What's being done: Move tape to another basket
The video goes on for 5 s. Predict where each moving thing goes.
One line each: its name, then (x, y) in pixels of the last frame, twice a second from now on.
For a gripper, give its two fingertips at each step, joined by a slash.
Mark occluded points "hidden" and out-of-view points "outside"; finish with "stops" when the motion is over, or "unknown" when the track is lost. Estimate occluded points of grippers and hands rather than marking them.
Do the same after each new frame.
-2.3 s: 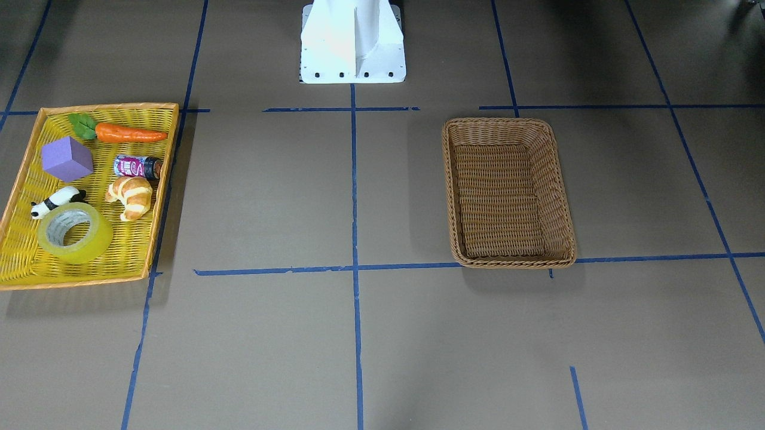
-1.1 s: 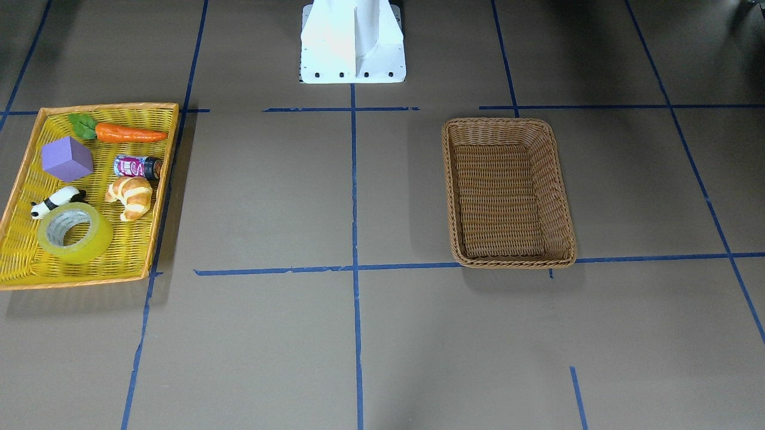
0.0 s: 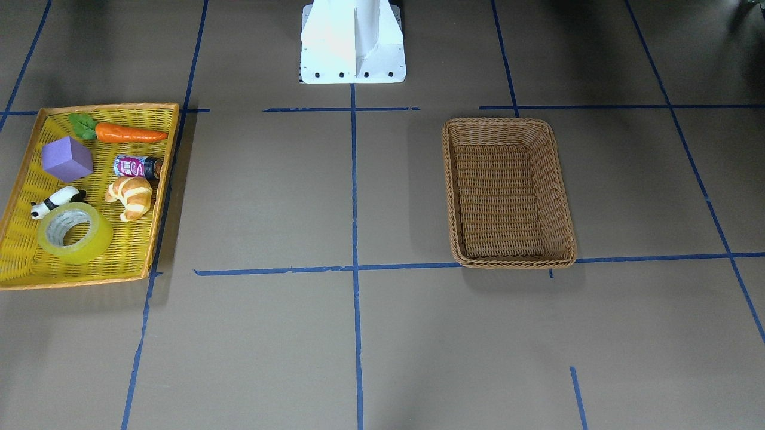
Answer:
yellow tape roll: (75, 233) (75, 233) (75, 233) (75, 233) (77, 233) (81, 232) (79, 240) (84, 241) (91, 239) (125, 229) (187, 204)
robot's left gripper: outside outside outside outside outside outside outside outside outside outside/(743, 206) (660, 204)/(624, 205)
robot's right gripper: outside (2, 230)/outside (62, 231)/(12, 240) (74, 233)/(24, 242) (74, 236)/(27, 243) (78, 241)/(41, 247) (64, 245)/(54, 247) (48, 242)/(37, 244) (60, 237)/(50, 239) (103, 233)/(95, 235) (183, 208)/(177, 210)

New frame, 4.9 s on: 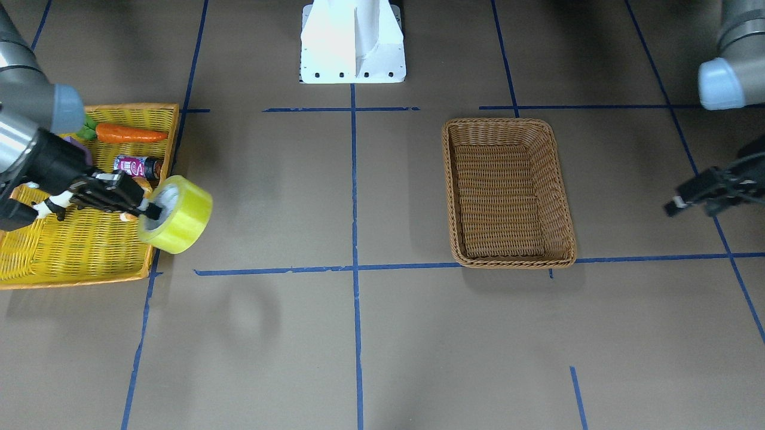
yellow tape roll: (176, 215) (214, 178) (252, 141) (289, 98) (325, 52) (342, 36) (349, 31) (355, 29) (356, 31) (366, 36) (387, 44)
robot's left gripper: (706, 211)/(669, 211) (578, 183)/(548, 184) (515, 148)/(496, 147) (456, 109)/(449, 100) (405, 65)/(402, 51) (377, 44)/(372, 28) (365, 36)/(359, 20) (360, 33)/(355, 17) (355, 33)/(351, 23) (354, 31)/(352, 27) (360, 30)/(358, 25)
robot's right gripper: (159, 216)/(152, 217) (221, 188)/(216, 190) (245, 149)/(241, 152) (295, 91)/(293, 96) (323, 55)/(322, 61) (336, 42)/(333, 48) (343, 38)/(341, 44) (346, 36)/(344, 42) (346, 35)/(344, 41) (344, 26)/(338, 46) (338, 23)/(331, 50)

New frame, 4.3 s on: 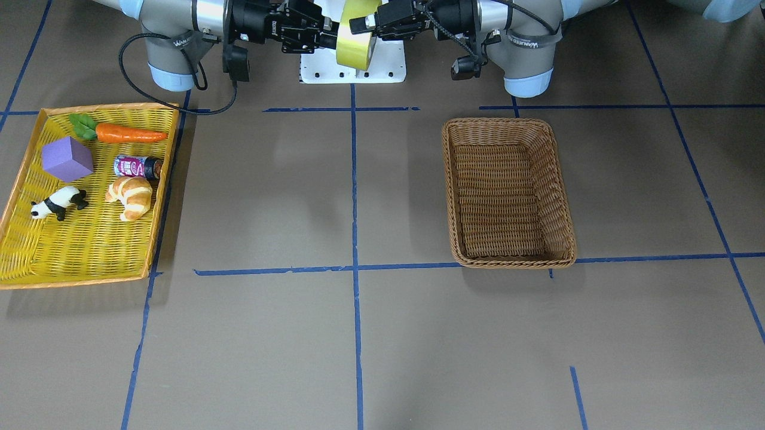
yellow tape roll: (357, 32) (378, 41) (398, 49) (429, 80) (463, 117) (495, 148) (526, 178) (528, 186) (518, 190) (505, 192) (503, 192)
robot's left gripper: (353, 31)/(352, 28) (354, 31)/(353, 27) (384, 40)/(382, 36) (422, 81)/(419, 77) (453, 119)/(447, 117) (481, 149)/(474, 146) (509, 174)/(501, 170) (510, 182)/(502, 180) (520, 182)/(497, 174) (550, 164)/(513, 155) (649, 165)/(609, 154)
robot's right gripper: (346, 31)/(342, 43) (340, 22)/(333, 49) (328, 33)/(321, 61) (289, 86)/(271, 112) (247, 148)/(214, 165) (176, 184)/(128, 193) (89, 190)/(26, 200) (17, 187)/outside outside outside outside

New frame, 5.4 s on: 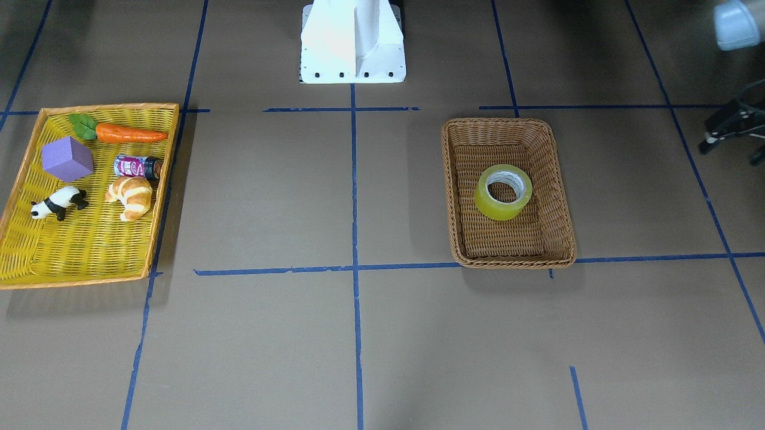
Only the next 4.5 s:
robot's left gripper: (747, 161)/(702, 151) outside outside stops

